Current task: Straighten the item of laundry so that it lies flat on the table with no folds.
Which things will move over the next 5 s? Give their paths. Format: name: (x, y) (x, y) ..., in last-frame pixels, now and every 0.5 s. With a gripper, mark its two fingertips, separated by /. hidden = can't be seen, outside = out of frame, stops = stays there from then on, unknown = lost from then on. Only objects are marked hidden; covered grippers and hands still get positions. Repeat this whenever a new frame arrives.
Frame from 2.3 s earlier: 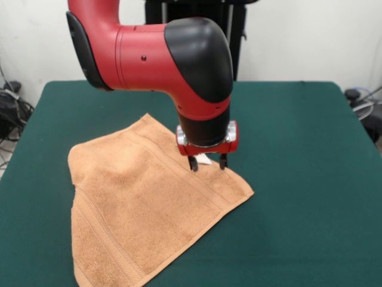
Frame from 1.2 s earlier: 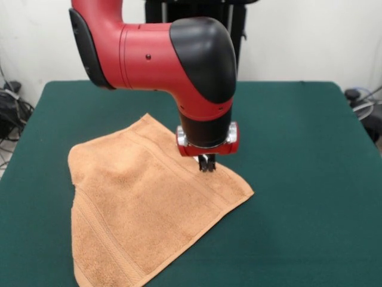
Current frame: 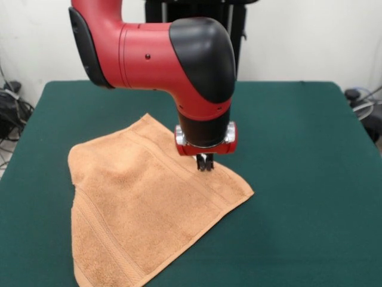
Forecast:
gripper: (208, 169)/(208, 169) (208, 169)/(208, 169) (215, 168)/(200, 170) (218, 168)/(197, 170) (218, 169)/(196, 171) (218, 175)/(197, 177) stops

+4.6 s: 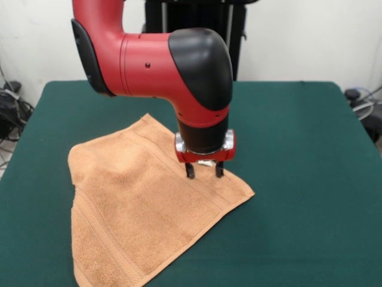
orange towel: (144, 200) (144, 200) (144, 200) (144, 200) (144, 200) (144, 200) (145, 200) (146, 200) (151, 199) (164, 194) (177, 189)
gripper: (218, 175)/(197, 177) (218, 175)/(197, 177) (218, 175)/(197, 177) (218, 175)/(197, 177) (218, 175)/(197, 177) (218, 175)/(197, 177) (204, 176)/(204, 176) (204, 176)/(204, 176) (208, 172)/(208, 172) (224, 159)/(224, 159) (234, 146)/(234, 146)

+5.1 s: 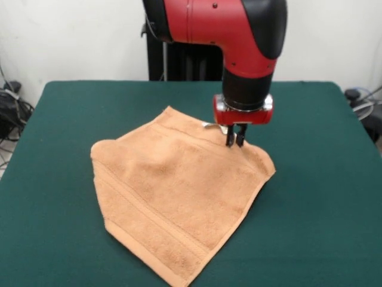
orange towel: (179, 188) (186, 183) (198, 175) (209, 168) (217, 164) (218, 162) (218, 164) stops
gripper: (236, 145)/(236, 145) (242, 138)/(242, 138) (249, 128)/(249, 128) (256, 116)/(256, 116) (264, 110)/(264, 110) (264, 108)/(264, 108) (269, 107)/(250, 106) (269, 103)/(249, 102) (253, 107)/(233, 105) (216, 124)/(197, 121) (211, 127)/(192, 123)

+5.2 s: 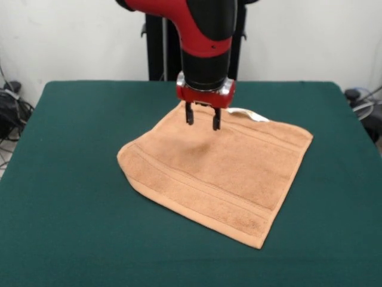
gripper: (213, 127)/(194, 124) (217, 128)/(197, 125) (215, 126)/(195, 123) (207, 128)/(187, 126) (207, 132)/(187, 130) (205, 134)/(184, 132) (205, 133)/(184, 132) (203, 135)/(182, 133) (200, 136)/(179, 135) (193, 136)/(171, 136) (186, 136)/(164, 135)

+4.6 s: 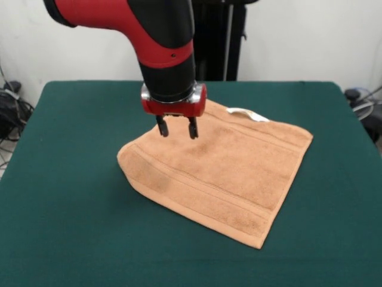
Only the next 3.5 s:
gripper: (191, 136)/(170, 136) (183, 135)/(162, 134) (181, 133)/(159, 132) (178, 133)/(157, 132) (179, 133)/(157, 132) (178, 130)/(156, 129) (174, 125)/(151, 124) (177, 114)/(154, 113)

